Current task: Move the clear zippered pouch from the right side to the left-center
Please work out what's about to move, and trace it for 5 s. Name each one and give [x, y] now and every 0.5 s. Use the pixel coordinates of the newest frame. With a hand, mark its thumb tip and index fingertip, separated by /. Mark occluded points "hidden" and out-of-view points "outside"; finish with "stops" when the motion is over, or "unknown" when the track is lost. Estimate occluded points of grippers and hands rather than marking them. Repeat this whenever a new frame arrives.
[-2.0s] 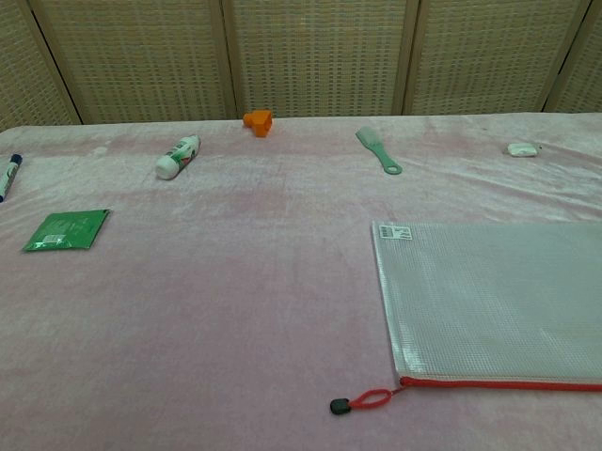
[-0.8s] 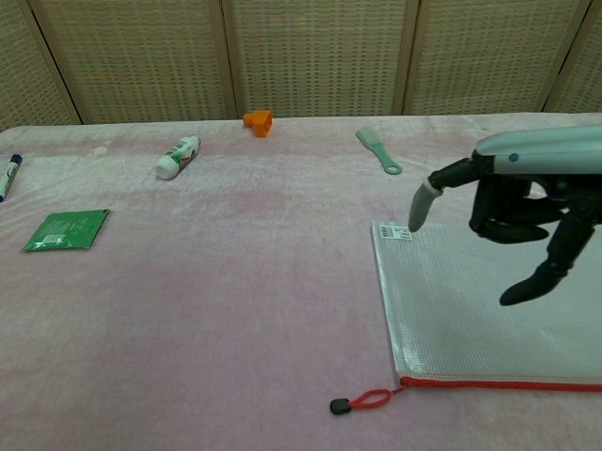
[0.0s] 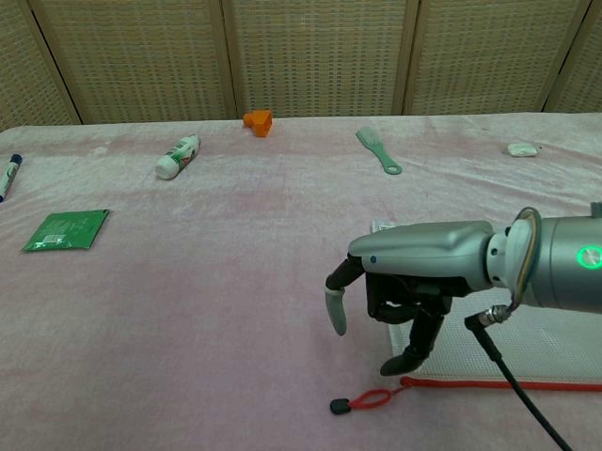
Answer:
clear mesh pouch with red zipper: [515, 303] [515, 303] [515, 303] [515, 303] [515, 302] [512, 301] [500, 297] [467, 291] [433, 294] [404, 304] [395, 309]
right robot hand: [382, 372]/[341, 334] [342, 404]/[321, 376] [360, 412]/[342, 390] [372, 405]/[362, 389] [367, 406]/[364, 396] [357, 388]/[356, 386] [344, 342]/[342, 342] [318, 248]/[314, 249] [274, 157]/[268, 159] [245, 121]/[239, 123] [288, 120]/[283, 121]

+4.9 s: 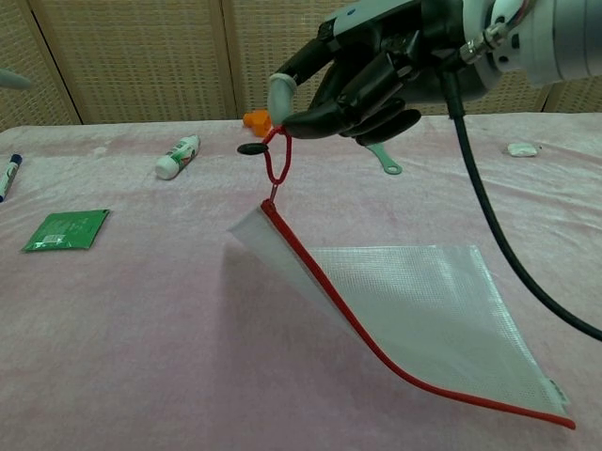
clear mesh pouch with red zipper: [395, 310] [393, 304] [396, 306] [403, 296] [400, 257] [382, 219] [363, 192] [342, 160] [326, 126] [311, 111] [306, 110]
right robot hand: [284, 124]/[278, 125] [305, 106]/[300, 107] [315, 111]/[311, 111] [323, 109]/[319, 108] [339, 108]/[334, 107] [348, 128]/[343, 125] [355, 143]/[351, 141] [368, 161]/[364, 159] [397, 187]/[393, 184] [459, 223]/[452, 222] [480, 231]/[473, 230]
left robot hand: [0, 169]/[31, 85] [183, 249]/[231, 163] [247, 252]/[282, 184] [283, 218]/[287, 194] [281, 166]/[275, 153] [277, 121]/[271, 108] [271, 84]/[263, 71] [262, 43]/[252, 32] [236, 2]/[228, 0] [190, 0]/[184, 0] [178, 0]/[172, 0]

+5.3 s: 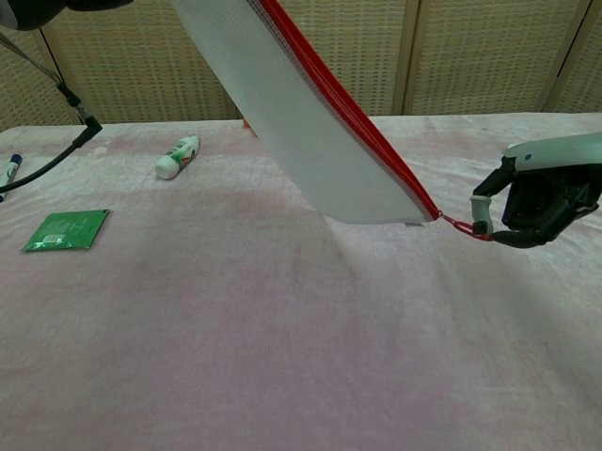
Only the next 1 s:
clear mesh pouch with red zipper: [303, 109] [214, 265] [214, 264]
right robot hand: [493, 236]/[486, 235] [546, 249]/[468, 153] outside
left robot hand: [171, 0]/[165, 0] [117, 33]/[141, 0] outside

